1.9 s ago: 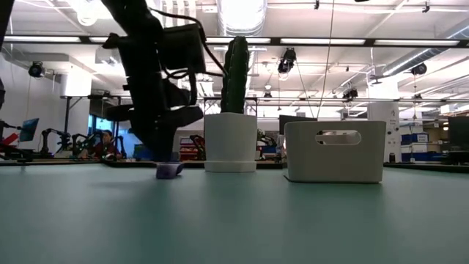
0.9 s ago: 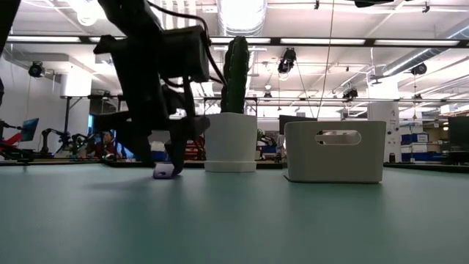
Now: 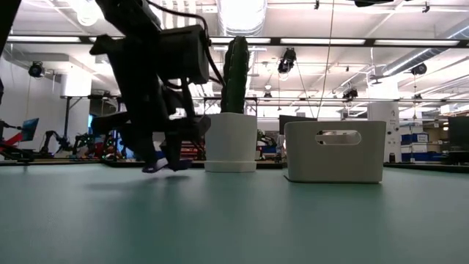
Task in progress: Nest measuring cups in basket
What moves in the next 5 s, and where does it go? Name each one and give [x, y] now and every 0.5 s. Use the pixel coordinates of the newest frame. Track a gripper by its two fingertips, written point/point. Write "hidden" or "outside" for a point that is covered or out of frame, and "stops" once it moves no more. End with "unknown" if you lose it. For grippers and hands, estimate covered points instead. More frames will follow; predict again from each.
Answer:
small purple measuring cup: [169, 164] [169, 93] [108, 51] hidden hidden hidden hidden hidden hidden hidden hidden
robot's left gripper: [158, 169]/[173, 171] [149, 95]/[163, 98] [93, 49]/[108, 46] outside outside outside outside outside outside outside outside

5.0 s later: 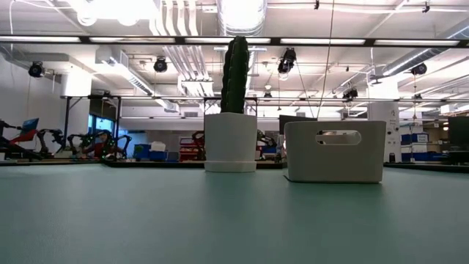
stack of measuring cups with orange outer cup: hidden hidden hidden hidden hidden hidden hidden hidden [23, 119] [113, 69] [231, 50]
robot's left gripper: outside outside outside outside outside outside outside outside outside [127, 38]/[128, 37] [254, 34]/[254, 37]

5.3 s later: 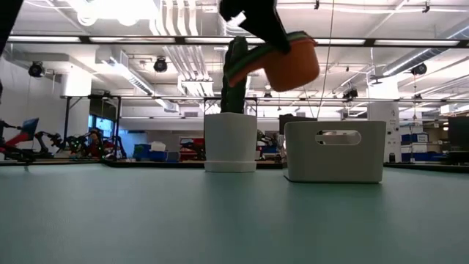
small purple measuring cup: hidden hidden hidden [300, 82] [301, 110] [311, 120] hidden hidden hidden [333, 136] [333, 137]
stack of measuring cups with orange outer cup: [281, 62] [291, 72] [301, 83] [312, 89] [314, 118] [320, 133] [323, 140] [326, 146] [328, 150] [333, 152] [335, 153]
robot's left gripper: [287, 46]/[287, 48] [320, 76]/[321, 80] [311, 71]/[318, 70] [317, 70]/[324, 69] [323, 100]/[331, 100] [325, 113]/[333, 113] [330, 124]/[338, 124] [330, 132]/[339, 132] [332, 135]/[340, 135] [330, 134]/[347, 135] [338, 122]/[357, 122]

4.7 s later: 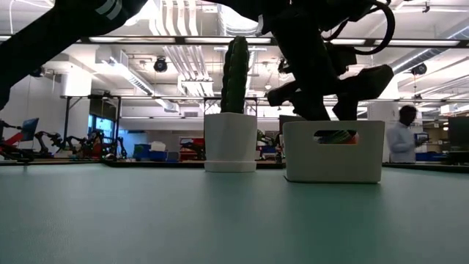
robot's left gripper: [334, 131]/[352, 132] [341, 115]/[359, 115] [340, 90]/[358, 89] [348, 11]/[349, 7] [281, 25]/[280, 23] outside [178, 8]/[177, 7] [136, 24]/[135, 23] [117, 38]/[117, 37] [114, 49]/[113, 48] [114, 59]/[113, 58]
robot's right gripper: outside outside outside outside outside outside [379, 7]/[376, 9] [389, 16]/[386, 18] [404, 16]/[401, 18] [397, 45]/[394, 46] [396, 48]/[393, 49]

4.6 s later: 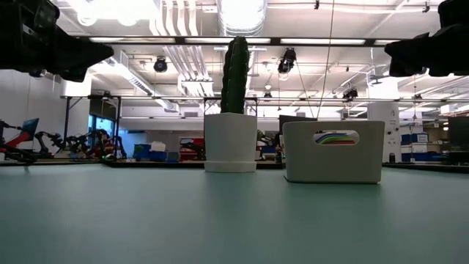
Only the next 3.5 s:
robot's left gripper: [113, 52]/[112, 51] [116, 64]/[116, 64] stops
robot's right gripper: [397, 47]/[394, 48] [395, 50]/[392, 51] [394, 64]/[391, 65] stops

